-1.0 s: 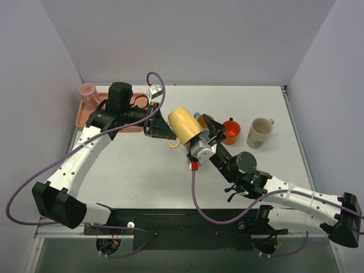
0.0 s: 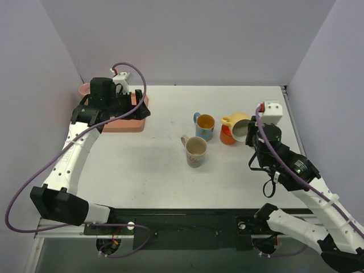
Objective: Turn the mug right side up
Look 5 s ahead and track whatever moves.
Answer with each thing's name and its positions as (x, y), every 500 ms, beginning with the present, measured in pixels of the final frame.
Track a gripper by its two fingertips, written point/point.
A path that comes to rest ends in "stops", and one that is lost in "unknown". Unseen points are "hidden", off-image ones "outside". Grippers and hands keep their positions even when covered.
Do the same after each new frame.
yellow mug: (238, 125) (232, 152) (226, 156) stops
pink patterned mug: (90, 96) (90, 96) (90, 96) (90, 96) (90, 96) (91, 96) (93, 96) (110, 106) (124, 111) (133, 117) (135, 118)
robot's left gripper: (134, 112)/(150, 113) (108, 110)/(127, 110) (101, 113)/(119, 113) (94, 113)/(110, 111) (94, 103)/(109, 99) (99, 105)/(105, 103) (100, 110)/(102, 110) (111, 112)/(113, 111) (123, 113)/(126, 112) (131, 114)/(133, 112) (136, 112)/(137, 110)
robot's right gripper: (249, 125)/(251, 125) (244, 163)/(246, 164) (233, 162)/(235, 162) (225, 148)/(246, 153) (234, 140)/(257, 145) (231, 143)/(255, 146) (230, 143)/(254, 146) (228, 141)/(252, 142) (218, 140)/(240, 135) (174, 146)/(191, 126) (139, 144)/(153, 124)

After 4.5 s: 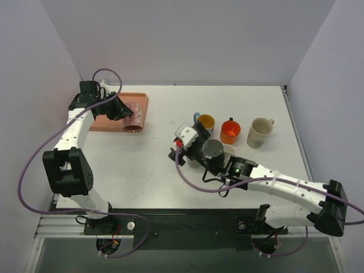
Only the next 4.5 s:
pink patterned mug: (133, 117) (135, 118) (138, 120) (142, 121) (153, 121) (194, 106) (257, 158) (258, 161) stops
robot's left gripper: (131, 114)/(133, 113) (136, 112)/(138, 110) (139, 113)/(140, 111) (142, 115)/(143, 112) (119, 106)/(130, 97) (97, 109)/(115, 106) (100, 118)/(118, 116) (101, 122)/(118, 120) (102, 128)/(119, 126) (102, 143)/(119, 139)
robot's right gripper: (171, 148)/(188, 128) (138, 144)/(152, 124) (138, 135)/(152, 120) (151, 120)/(152, 119) (161, 122)/(163, 121) (191, 101)/(194, 100) (267, 161)/(270, 162) (267, 165)/(269, 166) (260, 157)/(280, 165) (257, 151)/(279, 157)

